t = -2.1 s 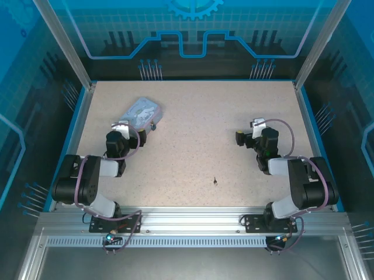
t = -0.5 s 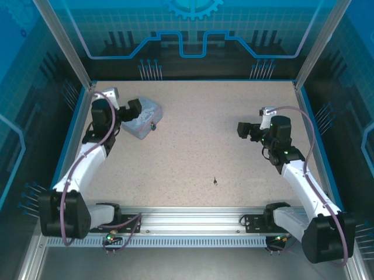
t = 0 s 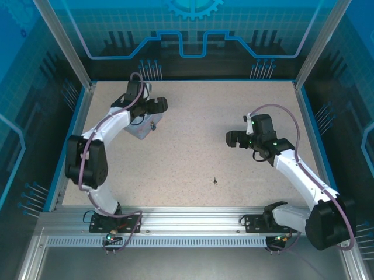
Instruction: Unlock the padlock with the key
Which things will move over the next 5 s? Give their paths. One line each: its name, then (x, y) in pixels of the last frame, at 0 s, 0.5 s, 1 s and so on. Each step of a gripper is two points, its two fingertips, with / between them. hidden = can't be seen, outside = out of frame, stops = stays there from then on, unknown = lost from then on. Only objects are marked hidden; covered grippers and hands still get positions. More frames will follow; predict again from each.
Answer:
light blue cartoon tin box: (141, 118) (141, 118) (144, 119) (162, 124) (183, 133) (189, 137) stops
small metal padlock: (153, 127) (153, 127) (155, 129) (157, 133) hidden (183, 152) stops
robot's left gripper: (145, 108)/(163, 105) (152, 109)/(169, 107) (155, 111)/(173, 111) (169, 125)/(187, 128) (187, 142)/(204, 147) (197, 143)/(214, 148) (184, 123)/(201, 127) (164, 128)/(183, 132) (163, 128)/(182, 132) stops
robot's right gripper: (230, 136)/(250, 136) (231, 136)/(251, 136) (231, 137)/(252, 136) (231, 138)/(251, 137) (230, 139)/(250, 138) (230, 153)/(246, 153) (216, 177)/(226, 177) (210, 179)/(217, 179) (213, 181)/(219, 181) (215, 181)/(216, 181) (211, 166)/(211, 166)

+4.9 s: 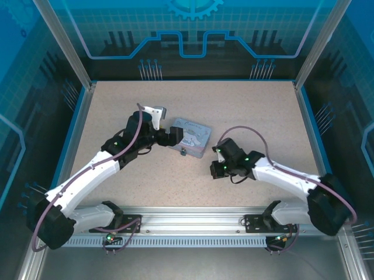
small metal key: hidden hidden hidden hidden hidden (199, 145) (199, 139) (199, 134) (200, 130) stops
robot's left gripper: (162, 127)/(181, 130) (173, 130)/(184, 133) (196, 145)/(199, 148) (200, 150)/(202, 152) (202, 152)/(202, 152) (200, 144)/(200, 144) (200, 133)/(200, 133) (200, 128)/(200, 128) (200, 124)/(200, 125) stops
robot's right gripper: (212, 171)/(213, 171) (205, 160)/(205, 159) (199, 157)/(199, 157) (198, 157)/(198, 156) (199, 157)/(199, 156) (207, 150)/(209, 140) (207, 147)/(209, 134) (207, 147)/(211, 129) (207, 142)/(210, 128) (199, 136)/(200, 128) (199, 134)/(199, 130)

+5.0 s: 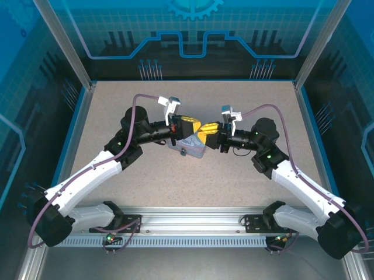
light blue cartoon tin box: (190, 138) (190, 138) (190, 138) (190, 138) (190, 138) (191, 139) (195, 144) (198, 148) stops
small metal padlock: (183, 152) (183, 152) (183, 152) (183, 152) (183, 152) (184, 154) (187, 158) (190, 162) stops
small metal key: (200, 129) (200, 129) (200, 130) (203, 133) (208, 140) (210, 146) (208, 145) (206, 145) stops
robot's left gripper: (200, 123)/(200, 123) (200, 124)/(200, 124) (201, 124)/(201, 124) (196, 119)/(199, 123) (167, 113)/(181, 115) (165, 124)/(180, 124) (176, 126)/(185, 127) (186, 132)/(195, 135) (175, 130)/(186, 134) (180, 161)/(189, 165) (186, 161)/(194, 166)
robot's right gripper: (199, 134)/(199, 130) (200, 132)/(200, 131) (202, 132)/(202, 132) (204, 135)/(204, 135) (209, 141)/(209, 141) (213, 149)/(213, 149) (214, 149)/(214, 149) (209, 149)/(209, 149) (208, 146)/(208, 146) stops

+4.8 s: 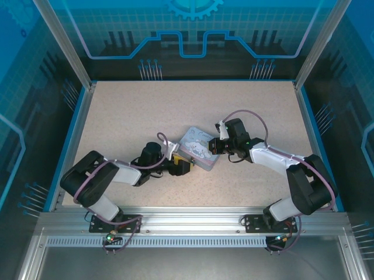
light blue cartoon tin box: (199, 149) (200, 149) (201, 148) (201, 148) (202, 147) (203, 146) (204, 146) (205, 145) (207, 143) (208, 142) (212, 143)
small metal padlock: (192, 162) (192, 162) (194, 161) (194, 160) (195, 159) (196, 159) (197, 158) (197, 155) (198, 151) (200, 149) (204, 150)
small metal key: (205, 143) (206, 143) (206, 143) (206, 143) (207, 143) (207, 143) (207, 143) hidden hidden hidden (216, 159)
robot's left gripper: (184, 161)/(192, 165) (188, 160)/(196, 166) (192, 159)/(198, 165) (194, 162)/(198, 166) (196, 159)/(200, 163) (197, 160)/(201, 163) (197, 159)/(201, 162) (195, 156)/(200, 158) (195, 155)/(199, 156) (198, 152)/(200, 152) (203, 155)/(205, 154)
robot's right gripper: (209, 146)/(209, 146) (210, 146)/(210, 146) (211, 146)/(211, 146) (210, 146)/(210, 146) (211, 146)/(211, 146) (211, 145)/(211, 145) (211, 145)/(211, 145) (211, 145)/(211, 145) (210, 145)/(210, 145) (219, 147)/(219, 147) (217, 165)/(218, 164)

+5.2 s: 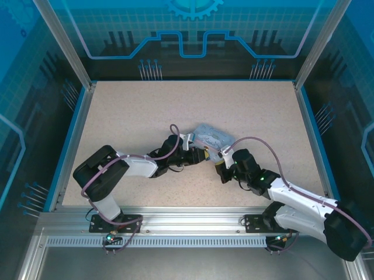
robot's left gripper: (205, 156)/(207, 155) (205, 156)/(207, 155) (206, 156)/(208, 155) (206, 155)/(208, 154) (206, 155)/(208, 154) (207, 154)/(208, 154) (208, 153)/(209, 152) (208, 157)/(209, 156) (207, 159)/(212, 155) stops
robot's right gripper: (216, 165)/(216, 165) (214, 166)/(214, 166) (214, 164)/(214, 164) (213, 164)/(213, 164) (213, 162)/(213, 162) (212, 160)/(212, 160) (212, 158)/(212, 158) (212, 161)/(213, 161) stops

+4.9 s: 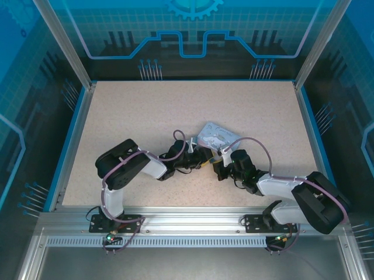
small metal padlock: hidden hidden hidden hidden (213, 152) (213, 152) (214, 152) (214, 150) (215, 146) stops
small metal key: hidden hidden hidden hidden (221, 160) (217, 162) (217, 159) (217, 157) (218, 154) (219, 151) (219, 150)
robot's left gripper: (210, 160)/(214, 155) (212, 161)/(215, 158) (213, 161)/(215, 159) (214, 160)/(216, 158) (215, 160)/(217, 158) (215, 160)/(217, 158) (215, 159)/(217, 157) (215, 158)/(217, 156) (215, 155)/(216, 153) (216, 152)/(218, 150) (216, 152)/(218, 150)
robot's right gripper: (213, 163)/(213, 163) (214, 163)/(214, 163) (214, 163)/(214, 162) (213, 163)/(217, 161) (221, 162)/(226, 160) (218, 167)/(221, 166) (217, 163)/(219, 162) (217, 160)/(217, 160) (217, 156)/(217, 156) (219, 154)/(219, 154) (219, 153)/(219, 154)

